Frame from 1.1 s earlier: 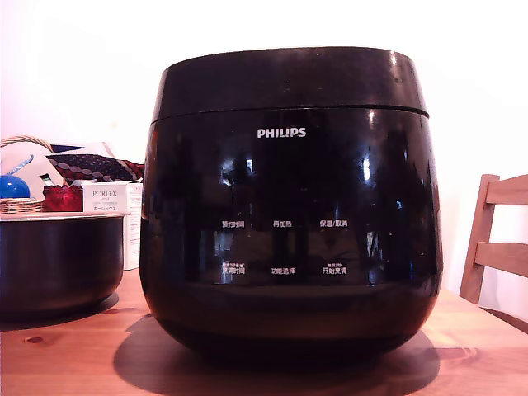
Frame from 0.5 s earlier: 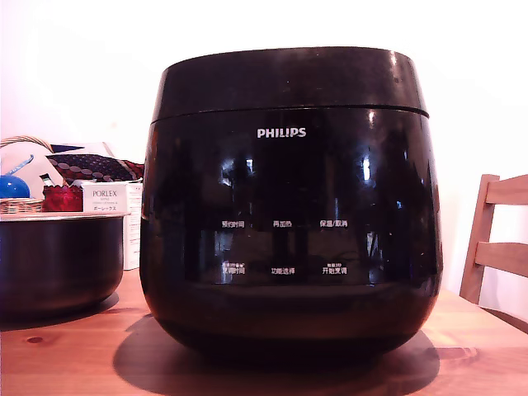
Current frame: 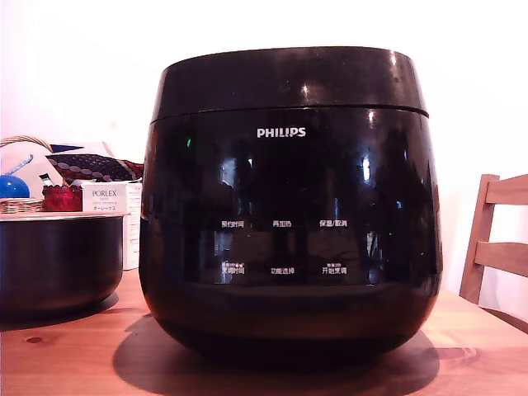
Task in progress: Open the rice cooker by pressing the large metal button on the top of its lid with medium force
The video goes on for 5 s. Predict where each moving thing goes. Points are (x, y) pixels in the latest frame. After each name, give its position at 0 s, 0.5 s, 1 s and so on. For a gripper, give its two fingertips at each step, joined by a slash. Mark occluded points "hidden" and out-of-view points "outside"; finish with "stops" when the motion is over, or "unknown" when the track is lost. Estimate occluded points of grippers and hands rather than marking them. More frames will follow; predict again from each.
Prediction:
black robot gripper: outside outside outside outside outside outside (312, 67)/(305, 68) (317, 67)/(310, 68) (317, 66)/(311, 68) (302, 70)/(295, 72) (302, 72)/(296, 73)

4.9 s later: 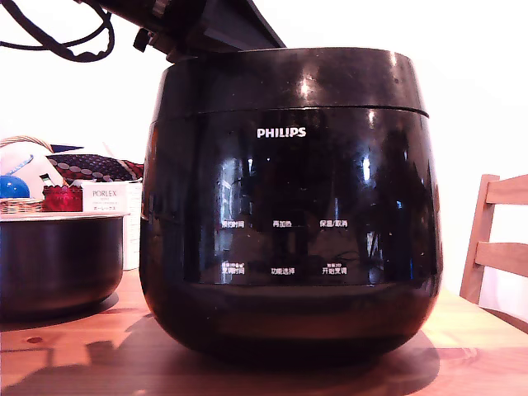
black rice cooker lid: (290, 84) (290, 84) (290, 84) (290, 75) (289, 60) (289, 47) stops
black robot gripper: (302, 72)/(295, 73) (303, 72)/(296, 73) (312, 71)/(305, 72) (318, 48)/(312, 50) outside outside outside outside outside outside outside

